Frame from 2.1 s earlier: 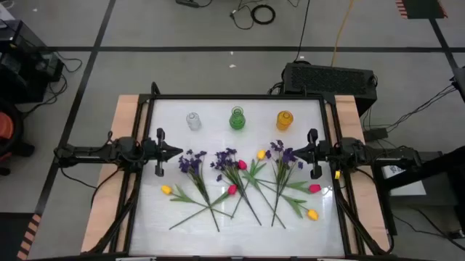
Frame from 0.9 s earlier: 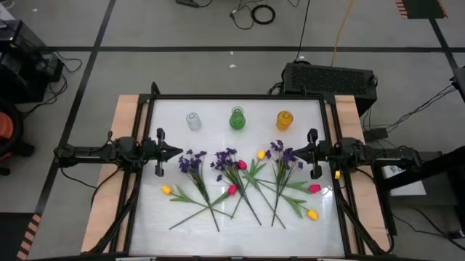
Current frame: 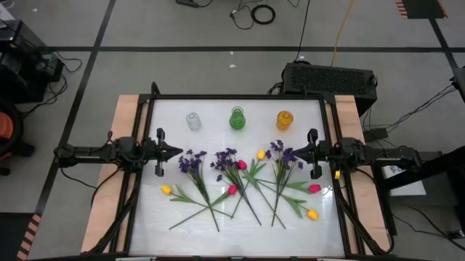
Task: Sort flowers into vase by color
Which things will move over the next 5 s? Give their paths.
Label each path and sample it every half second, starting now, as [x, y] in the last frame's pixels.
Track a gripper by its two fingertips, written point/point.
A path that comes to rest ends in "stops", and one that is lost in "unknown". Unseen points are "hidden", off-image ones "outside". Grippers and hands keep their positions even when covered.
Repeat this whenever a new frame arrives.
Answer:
robot's left gripper: [183, 151]/[183, 152] [183, 151]/[183, 152] [183, 151]/[183, 152] [183, 151]/[183, 152] [183, 151]/[183, 152] [183, 151]/[183, 152] [179, 146]/[179, 147] [166, 127]/[166, 128] [197, 154]/[197, 154] [217, 170]/[217, 170] [222, 171]/[222, 172]

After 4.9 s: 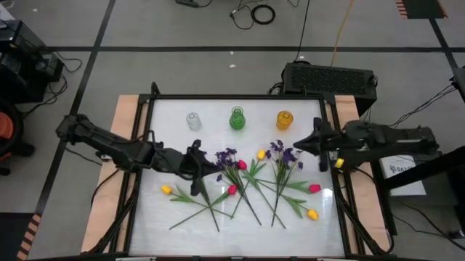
pink tulip: [209, 205] [209, 205] [209, 205] [209, 205] [209, 205] [209, 205] [207, 202] [214, 194] [237, 176] [239, 180] [241, 182]
robot's left gripper: [222, 169]/[222, 170] [225, 187]/[225, 188] [223, 197]/[223, 199] [216, 197]/[218, 207] [215, 197]/[218, 207] [216, 196]/[218, 205] [216, 202]/[216, 203] [221, 186]/[221, 187] [234, 169]/[234, 170] [243, 179]/[243, 180] [245, 183]/[245, 185]
robot's right gripper: [290, 146]/[290, 146] [272, 169]/[272, 169] [270, 184]/[270, 184] [269, 182]/[269, 182] [267, 175]/[267, 175] [267, 175]/[267, 175] [267, 175]/[267, 175] [264, 173]/[264, 173] [243, 183]/[243, 182] [233, 193]/[232, 184] [234, 192]/[232, 185]

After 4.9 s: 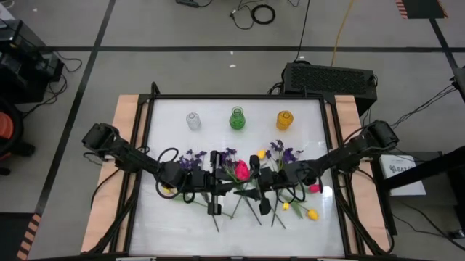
pink tulip: [240, 182] [241, 182] [243, 178] [252, 165] [258, 164] [256, 164] [255, 163] [257, 163] [260, 166] stops
robot's left gripper: [244, 182]/[244, 184] [245, 184]/[245, 185] [243, 178]/[243, 189] [241, 169]/[243, 187] [250, 174]/[251, 187] [252, 173]/[252, 182] [253, 177]/[253, 180] [252, 180]/[252, 180] [250, 185]/[250, 185] stops
robot's right gripper: [234, 192]/[232, 184] [233, 188]/[233, 188] [236, 186]/[236, 186] [250, 174]/[250, 174] [251, 173]/[251, 173] [251, 171]/[251, 171] [251, 171]/[251, 171] [251, 176]/[251, 171] [253, 178]/[253, 166] stops

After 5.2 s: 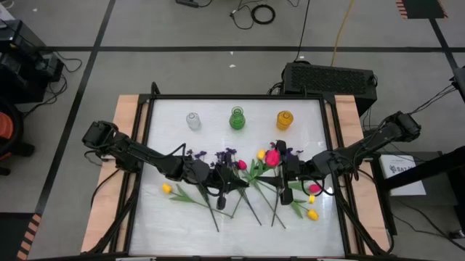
pink tulip: [259, 169] [259, 167] [259, 169] [258, 165] [258, 159] [258, 152] [258, 148] [258, 147] [259, 146] [262, 148] [285, 128]
robot's left gripper: [249, 185]/[249, 186] [249, 182]/[249, 184] [241, 175]/[242, 187] [241, 170]/[243, 183] [244, 164]/[246, 177] [246, 154]/[248, 166] [246, 156]/[247, 159] [246, 160]/[246, 160] [245, 161]/[245, 161] [243, 159]/[243, 161] [235, 152]/[238, 164]
robot's right gripper: [255, 177]/[254, 168] [254, 173]/[254, 173] [254, 173]/[254, 173] [254, 172]/[254, 172] [253, 164]/[253, 164] [250, 151]/[250, 151] [249, 152]/[249, 152] [249, 153]/[249, 151] [249, 155]/[250, 147] [252, 151]/[252, 150] [280, 127]/[280, 126]

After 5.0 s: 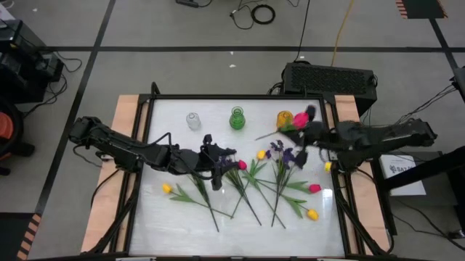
pink tulip: [285, 128] [307, 117] [294, 109] [289, 98] [285, 86] [300, 86] [298, 87] [294, 90] [289, 92] stops
robot's right gripper: [280, 127]/[280, 126] [298, 119]/[298, 119] [286, 109]/[287, 109] [279, 93]/[279, 93] [281, 88]/[281, 88] [296, 89]/[296, 89] [292, 89]/[292, 89] [289, 92]/[289, 92] [285, 96]/[288, 94] [294, 104]/[302, 98] [284, 143]/[285, 133]

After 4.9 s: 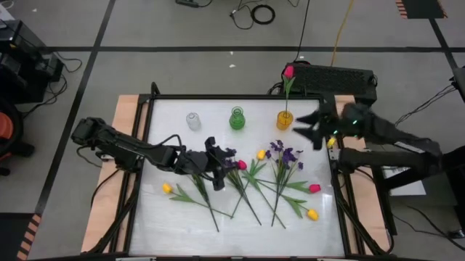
pink tulip: [259, 189] [259, 189] [258, 189] [257, 189] [257, 187] [261, 175] [268, 156] [265, 150] [258, 151] [261, 152] [264, 153]
purple iris bunch: [282, 175] [282, 175] [282, 175] [282, 175] [279, 168] [278, 165] stops
robot's left gripper: [235, 154]/[238, 166] [242, 178]/[246, 186] [246, 193]/[251, 201] [240, 190]/[246, 198] [240, 190]/[246, 198] [243, 190]/[248, 198] [247, 184]/[251, 195] [264, 162]/[266, 173] [270, 165]/[271, 178] [270, 169]/[271, 173] [270, 170]/[270, 171]
robot's right gripper: [290, 132]/[292, 123] [272, 170]/[273, 160] [264, 188]/[267, 179] [257, 191]/[260, 183] [257, 188]/[258, 186] [261, 182]/[261, 182] [268, 161]/[268, 161] [273, 151]/[273, 151] [259, 157]/[259, 157] [256, 154]/[256, 154] [262, 159]/[261, 153]

